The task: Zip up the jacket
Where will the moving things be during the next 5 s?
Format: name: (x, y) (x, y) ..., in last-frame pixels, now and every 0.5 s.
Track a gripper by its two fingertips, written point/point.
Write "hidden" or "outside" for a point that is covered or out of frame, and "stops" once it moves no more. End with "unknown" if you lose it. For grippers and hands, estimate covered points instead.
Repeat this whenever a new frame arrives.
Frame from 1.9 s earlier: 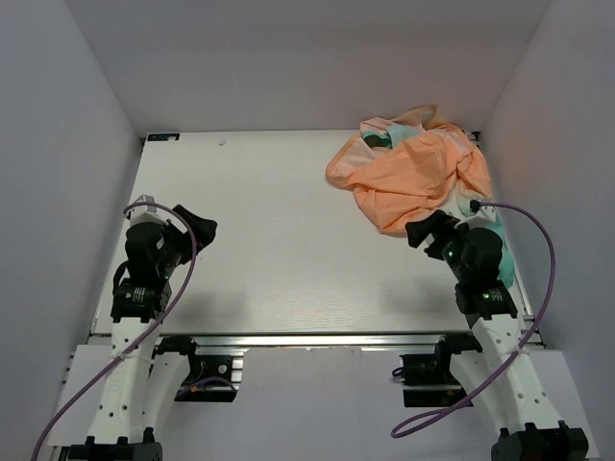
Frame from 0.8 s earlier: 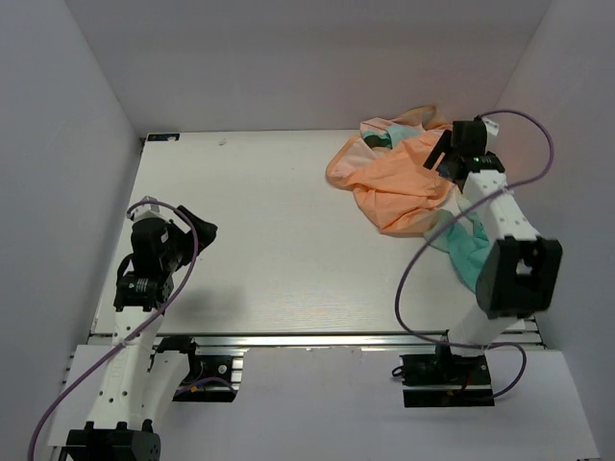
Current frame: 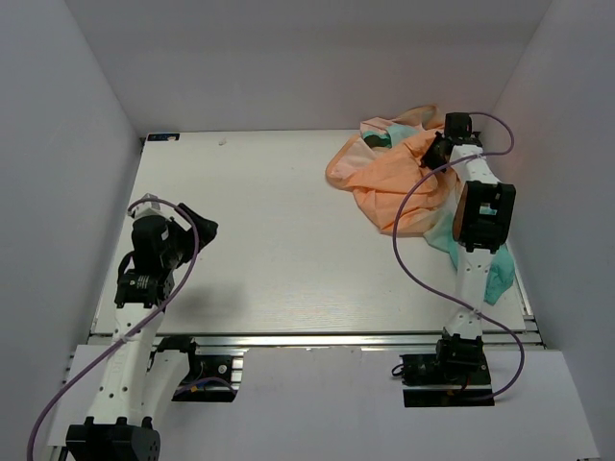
orange and teal jacket: (429, 183) (403, 202) (390, 222) (386, 231) (386, 231) (369, 236) (340, 243) (331, 245) (331, 240) (341, 224) (338, 221)
robot's left gripper: (191, 242)/(214, 224) (183, 243)/(205, 224) (188, 237)/(210, 217) (209, 247)/(231, 231) (206, 248)/(229, 232) (205, 255)/(228, 239) (230, 277)/(256, 268) (271, 303)/(300, 312) (299, 283)/(299, 283) (282, 207)/(282, 207) (261, 190)/(261, 190)
robot's right gripper: (423, 165)/(423, 165) (322, 156)/(322, 156) (346, 301)/(364, 292) (394, 209)/(425, 218) (379, 197)/(403, 200) (313, 209)/(313, 209) (308, 205)/(333, 200) (370, 242)/(396, 245) (379, 259)/(406, 262) (361, 269)/(390, 259) (329, 272)/(345, 247)

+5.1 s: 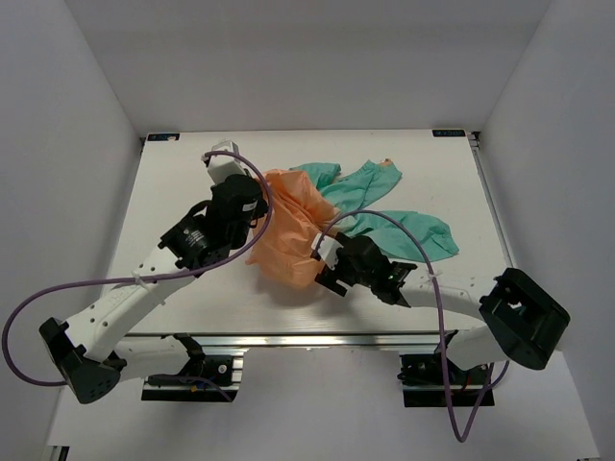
orange and teal jacket: (336, 221) (336, 218) (326, 199) (291, 170) (298, 217) (302, 237) (301, 235) (300, 231) (301, 215) (304, 202) (303, 201)
robot's left gripper: (259, 190)/(259, 190) (259, 190)/(259, 190) (246, 150)/(246, 150) (207, 52)/(207, 52) (276, 77)/(276, 77) (280, 141)/(306, 131) (252, 196)/(280, 186) (248, 263)/(274, 254) (269, 223)/(294, 213) (253, 239)/(279, 229) (231, 275)/(256, 262)
robot's right gripper: (327, 278)/(340, 251) (312, 262)/(317, 248) (348, 179)/(348, 179) (429, 98)/(429, 98) (394, 89)/(394, 89) (352, 146)/(372, 146) (344, 223)/(371, 217) (356, 270)/(364, 269) (353, 219)/(364, 219) (339, 242)/(363, 236) (354, 280)/(358, 279)

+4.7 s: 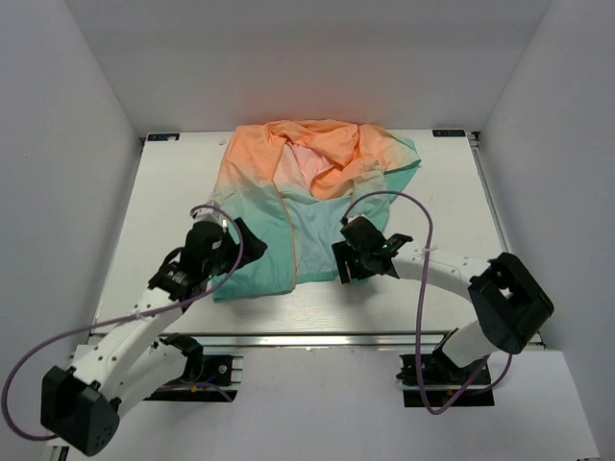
robot's left gripper: (239, 255)/(264, 244) (230, 277)/(255, 264) (233, 278)/(258, 265) (238, 281)/(263, 269) (241, 281)/(266, 270) (242, 282)/(267, 272) (241, 283)/(267, 272) (252, 288)/(280, 283) (260, 290)/(286, 288) (264, 290)/(287, 290) (276, 288)/(276, 288)
robot's right gripper: (342, 276)/(364, 269) (358, 269)/(358, 269) (329, 286)/(329, 286) (318, 311)/(329, 296) (322, 306)/(346, 294) (322, 306)/(345, 299) (329, 302)/(337, 300) (333, 297)/(333, 297) (338, 298)/(338, 298) (342, 298)/(342, 298) (346, 298)/(346, 298)

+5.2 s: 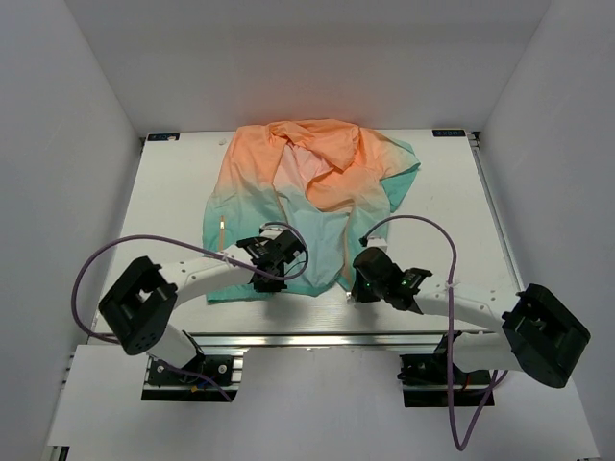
orange and teal jacket: (301, 202) (303, 203) (304, 203) (305, 203) (309, 196) stops
robot's left gripper: (271, 289)/(272, 289) (273, 285)/(273, 285) (258, 288)/(258, 288) (260, 282)/(260, 282) (296, 259)/(296, 259) (304, 259)/(304, 259) (303, 253)/(303, 253) (301, 250)/(301, 250) (302, 251)/(302, 251) stops
robot's right gripper: (354, 291)/(354, 291) (359, 284)/(359, 284) (387, 275)/(387, 275) (379, 272)/(379, 272) (334, 269)/(334, 269) (319, 258)/(319, 258) (316, 251)/(316, 251) stops

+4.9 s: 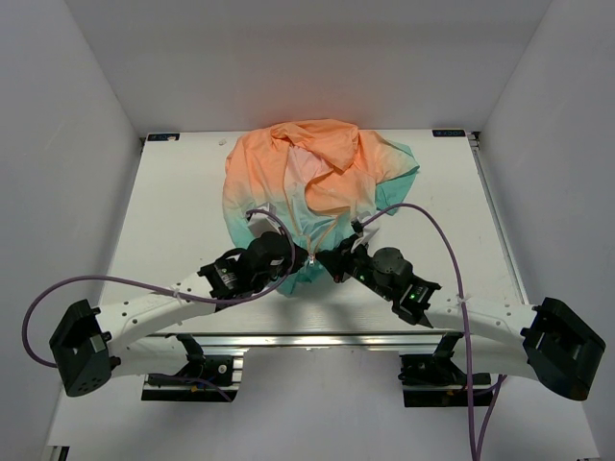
orange and teal jacket: (309, 192) (309, 193) (309, 193) (309, 197) (308, 203) (308, 206) stops
robot's left gripper: (305, 251)/(305, 251) (309, 255)/(309, 255) (312, 260)/(312, 260) (313, 272)/(313, 272) (316, 283)/(316, 283) (317, 294)/(317, 294) (321, 292)/(321, 292) stops
robot's right gripper: (317, 253)/(317, 253) (320, 252)/(320, 252) (321, 250)/(321, 250) (323, 260)/(323, 260) (326, 267)/(332, 266) (328, 279)/(352, 264) (327, 297)/(345, 270) (321, 316)/(336, 287) (322, 309)/(338, 285) (327, 303)/(338, 286) (330, 298)/(331, 296)

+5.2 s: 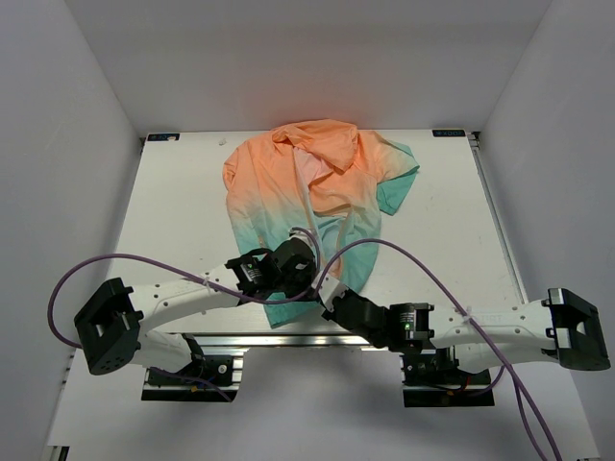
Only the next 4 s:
orange and teal jacket: (308, 207) (308, 207) (308, 209) (307, 214) (310, 223) (313, 229) stops
robot's left gripper: (323, 296)/(323, 296) (323, 296)/(323, 296) (321, 288)/(321, 288) (307, 300)/(307, 300) (278, 330)/(278, 330) (269, 342)/(269, 342) (275, 334)/(275, 334) (253, 294)/(285, 289) (178, 217)/(204, 197)
robot's right gripper: (331, 297)/(331, 297) (331, 294)/(331, 294) (333, 277)/(333, 277) (330, 277)/(330, 277) (340, 225)/(340, 225) (351, 154)/(351, 154) (359, 131)/(359, 131) (350, 124)/(377, 116) (401, 193)/(431, 199)

